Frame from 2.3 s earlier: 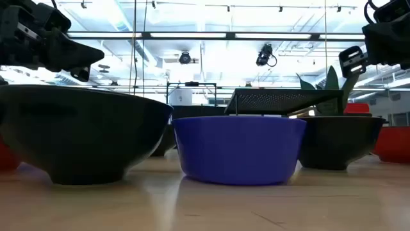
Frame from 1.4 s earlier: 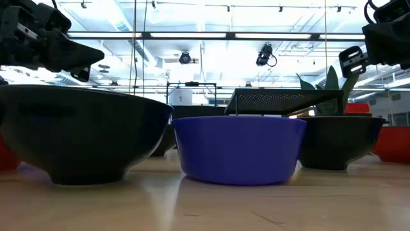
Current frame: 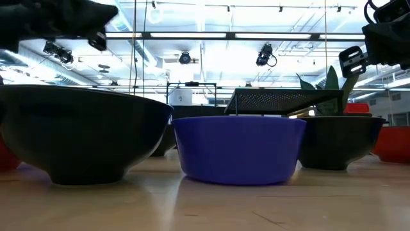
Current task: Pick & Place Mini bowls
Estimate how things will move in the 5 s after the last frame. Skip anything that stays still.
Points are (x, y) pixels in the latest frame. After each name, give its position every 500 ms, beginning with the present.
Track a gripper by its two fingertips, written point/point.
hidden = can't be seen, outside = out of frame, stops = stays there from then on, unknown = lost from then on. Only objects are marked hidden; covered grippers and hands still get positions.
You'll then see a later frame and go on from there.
small black bowl: (151, 139) (151, 139) (151, 139) (151, 139) (160, 121) (216, 76) (252, 70) (258, 85) (256, 90) (256, 91) (258, 92)
robot's left gripper: (121, 16)/(119, 14) (141, 78)/(132, 73) (146, 122)/(140, 124) (143, 134)/(140, 136) (147, 123)/(147, 124) (221, 45)/(221, 45) (260, 65)/(260, 65) (260, 83)/(260, 83) (255, 87)/(255, 87) (255, 88)/(255, 88) (257, 93)/(257, 94)

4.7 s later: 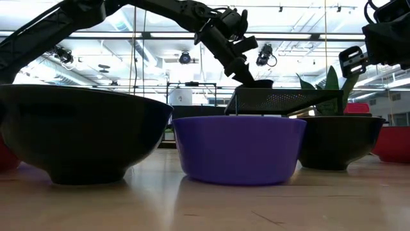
robot's left gripper: (256, 87)/(256, 88) (260, 89)/(260, 91) (262, 73)/(263, 74) (244, 53)/(240, 46) (222, 34)/(221, 33) (178, 40)/(178, 40) (156, 62)/(156, 61) (152, 69)/(152, 68) stops
robot's right gripper: (367, 29)/(366, 30) (367, 29)/(366, 30) (367, 29)/(366, 30) (367, 29)/(366, 30) (367, 29)/(366, 30) (367, 29)/(366, 30) (367, 29)/(366, 30) outside (293, 6)/(292, 7) (283, 27)/(275, 37) (320, 98)/(289, 106)

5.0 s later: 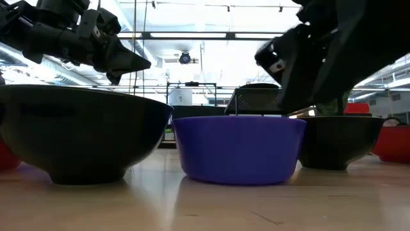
blue-purple plastic bowl: (239, 150) (239, 150) (246, 112) (264, 26) (312, 19) (320, 47) (302, 70) (299, 79) (302, 81) (298, 81) (295, 82)
robot's right gripper: (320, 98)/(289, 106) (288, 127)/(272, 127) (286, 72)/(284, 72) outside outside (327, 28)/(327, 28) (298, 60)/(298, 60) (297, 66)/(297, 66) (302, 69)/(302, 69) (297, 69)/(297, 69) (293, 72)/(293, 72)

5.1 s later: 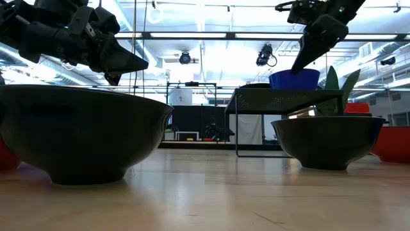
small black bowl: (259, 94) (259, 94) (259, 94) (259, 94) (259, 94) (259, 94) (259, 94) (259, 94) (259, 93) (254, 92) (249, 95)
robot's right gripper: (293, 72)/(293, 72) (300, 76)/(300, 76) (297, 74)/(297, 74) (293, 66)/(292, 67) (286, 63)/(286, 66) (270, 42)/(271, 48) (248, 69)/(252, 70) (246, 87)/(249, 87) (250, 89)/(250, 89) (245, 86)/(245, 86) (241, 89)/(241, 89)

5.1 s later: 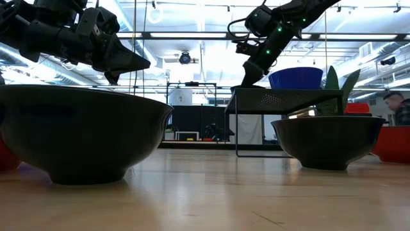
blue-purple plastic bowl: (296, 81) (296, 81) (296, 81) (296, 81) (296, 81) (296, 81) (296, 81) (291, 85) (286, 88) (284, 94) (284, 95)
robot's right gripper: (241, 90)/(241, 90) (239, 89)/(239, 89) (238, 93)/(238, 92) (237, 94)/(239, 92) (247, 66)/(250, 67) (301, 37)/(296, 45) (305, 66)/(303, 67) (299, 75)/(298, 75) (282, 77)/(282, 77) (278, 89)/(278, 89) (276, 85)/(277, 85)

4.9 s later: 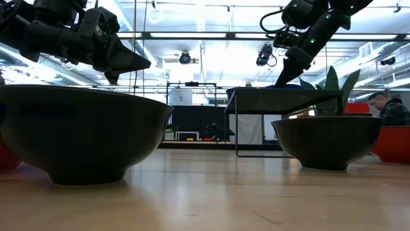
small red bowl: (401, 144) (401, 144) (401, 144) (401, 144) (401, 143) (400, 136) (388, 106) (345, 91) (301, 76) (275, 69) (275, 75)
robot's right gripper: (276, 87)/(276, 88) (276, 39)/(275, 44) (360, 27)/(357, 32) (390, 100)/(390, 102) (389, 138)/(387, 136) (397, 140)/(396, 140) outside/(409, 87) outside (273, 44)/(272, 44) (274, 67)/(274, 67) (277, 72)/(276, 72)

